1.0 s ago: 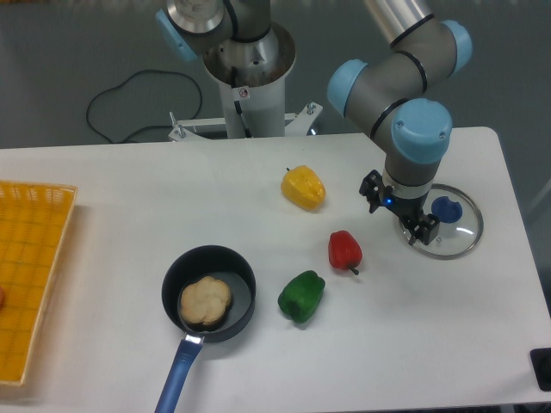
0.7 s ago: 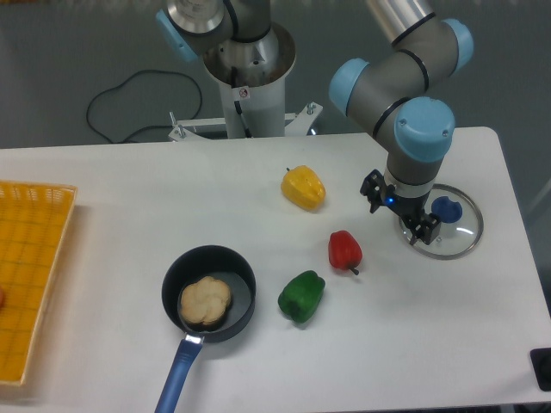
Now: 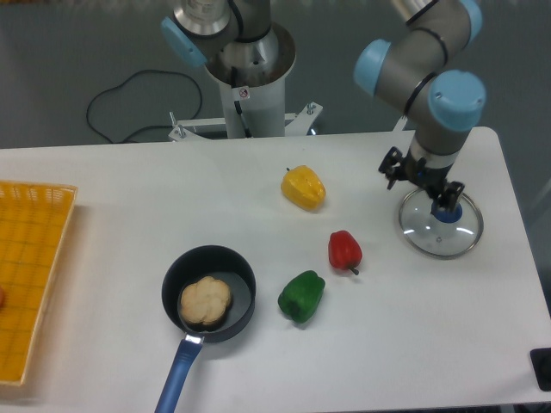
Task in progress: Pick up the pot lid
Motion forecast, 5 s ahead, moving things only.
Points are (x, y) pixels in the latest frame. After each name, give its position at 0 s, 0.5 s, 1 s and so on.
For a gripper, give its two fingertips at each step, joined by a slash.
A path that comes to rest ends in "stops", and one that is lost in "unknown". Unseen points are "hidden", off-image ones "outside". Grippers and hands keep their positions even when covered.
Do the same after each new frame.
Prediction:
glass pot lid with blue knob: (441, 221) (441, 221) (441, 221) (441, 221) (441, 221) (441, 221) (441, 221) (441, 221) (441, 217) (440, 211) (440, 206)
gripper: (433, 210)/(393, 187) (456, 185)/(415, 167) (492, 193)/(447, 176) (474, 212)/(431, 194) (471, 218)/(429, 200) (471, 220)/(430, 202) (466, 221)/(425, 203) (462, 221)/(425, 205) (455, 219)/(429, 207) (452, 216)/(435, 208) (452, 205)/(435, 198)

